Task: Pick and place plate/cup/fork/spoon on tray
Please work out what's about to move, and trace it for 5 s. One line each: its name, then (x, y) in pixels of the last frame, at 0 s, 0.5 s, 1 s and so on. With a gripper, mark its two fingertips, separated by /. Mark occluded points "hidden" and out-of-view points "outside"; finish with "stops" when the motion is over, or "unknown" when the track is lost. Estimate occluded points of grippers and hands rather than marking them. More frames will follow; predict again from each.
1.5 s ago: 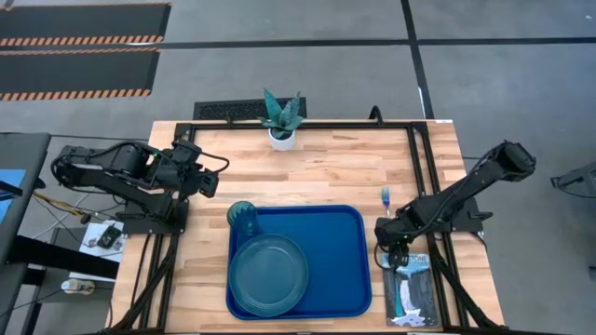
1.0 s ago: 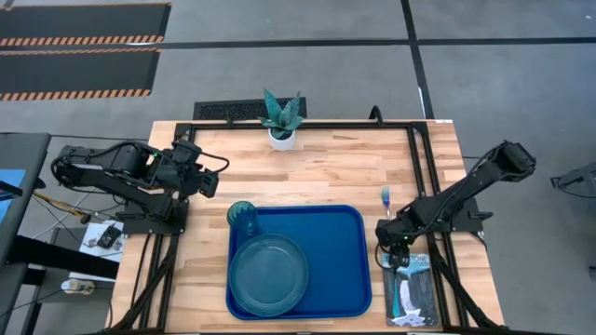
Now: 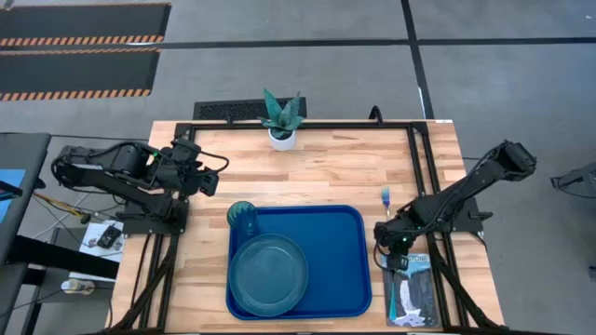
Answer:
metal spoon with teal handle: (393, 285) (379, 279) (365, 274) (351, 268) (330, 274) (327, 276) (326, 274) stops
robot's right gripper: (392, 252)/(393, 252) (394, 254)/(394, 254) (382, 249)/(382, 249) (353, 238)/(353, 238) (328, 242)/(328, 242) (323, 246)/(323, 246) (323, 243)/(323, 243) (323, 242)/(323, 240) (323, 240)/(323, 237) (322, 234)/(321, 231) (350, 206)/(351, 203)

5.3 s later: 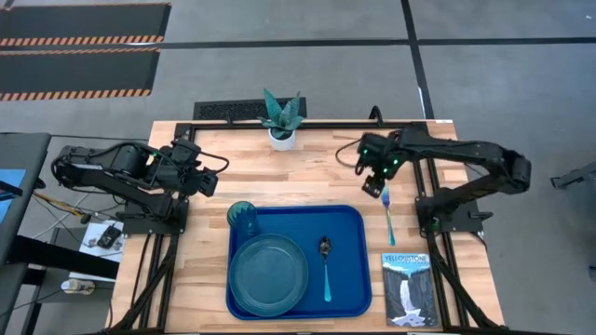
iridescent blue fork: (388, 216) (388, 217) (388, 218) (387, 220) (392, 219) (390, 219) (384, 216) (384, 216) (384, 216) (381, 217) (375, 221)
robot's right gripper: (371, 188)/(377, 178) (381, 187)/(389, 178) (380, 195)/(388, 187) (381, 196)/(384, 193) (381, 194)/(382, 194) (377, 195)/(379, 194) (364, 196)/(370, 194) (365, 193)/(370, 191) (388, 211)/(389, 211) (397, 221)/(398, 221) (391, 230)/(392, 230)

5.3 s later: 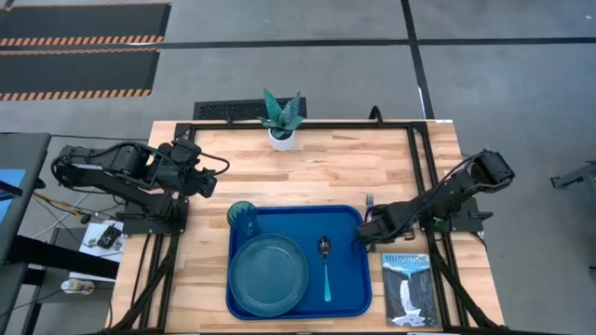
iridescent blue fork: (371, 223) (371, 223) (371, 223) (371, 223) (371, 223) (371, 222) (372, 221) (373, 213) (376, 193) (375, 188) (366, 211)
robot's right gripper: (380, 237)/(380, 237) (367, 212)/(369, 212) (370, 191)/(372, 180) (372, 200)/(372, 190) (368, 199)/(368, 190) (369, 200)/(369, 192) (369, 197)/(369, 197) (378, 183)/(379, 183) (385, 166)/(385, 166) (389, 147)/(389, 147) (382, 165)/(382, 165)

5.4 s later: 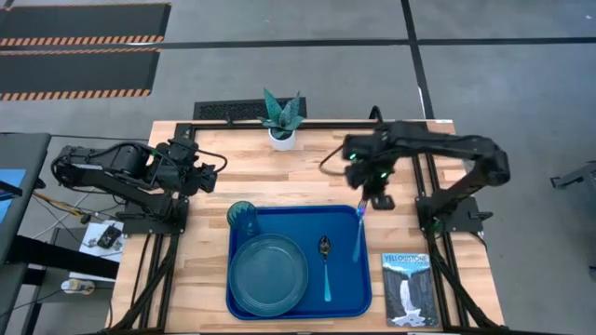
iridescent blue fork: (359, 230) (351, 251) (344, 268) (343, 270) (342, 266) (343, 266) (342, 264) (344, 262) (344, 263) stops
robot's right gripper: (367, 200)/(367, 200) (343, 233)/(343, 233) (345, 238)/(345, 238) (343, 241)/(343, 241) (339, 234)/(339, 234) (341, 235)/(341, 235) (339, 233)/(339, 232) (340, 233)/(338, 230) (340, 238)/(338, 232) (339, 239)/(337, 234) (330, 222)/(327, 214)

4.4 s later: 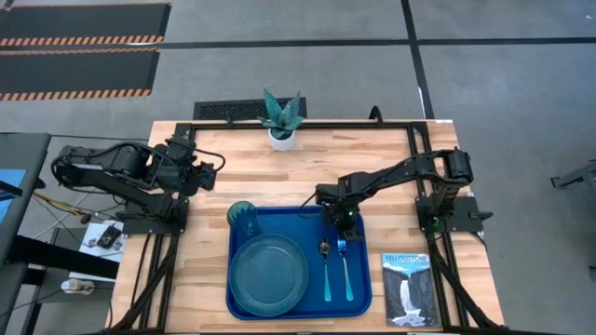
robot's left gripper: (198, 157)/(213, 164) (199, 158)/(214, 165) (204, 150)/(218, 159) (188, 140)/(199, 149) (207, 177)/(209, 188) (218, 200)/(215, 213) (225, 213)/(222, 226) (223, 196)/(224, 208) (222, 194)/(224, 207) (226, 208)/(222, 224) (231, 190)/(228, 205)
robot's right gripper: (341, 241)/(339, 235) (331, 229)/(329, 222) (349, 189)/(345, 179) (391, 166)/(386, 153) (400, 180)/(393, 169) (403, 186)/(395, 176) (398, 191)/(391, 179) (379, 200)/(375, 190) (376, 203)/(372, 194) (387, 218)/(379, 208) (388, 220)/(380, 209)

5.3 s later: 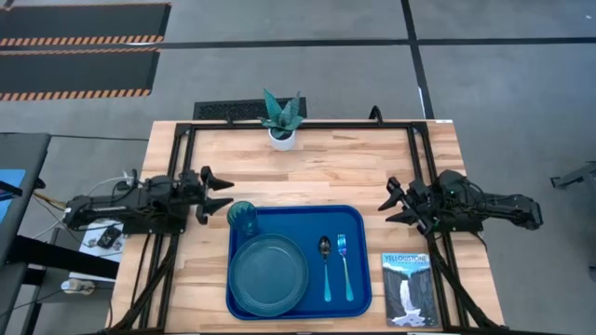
robot's right gripper: (387, 220)/(379, 209) (389, 221)/(381, 210) (376, 205)/(372, 194) (378, 212)/(373, 202) stops

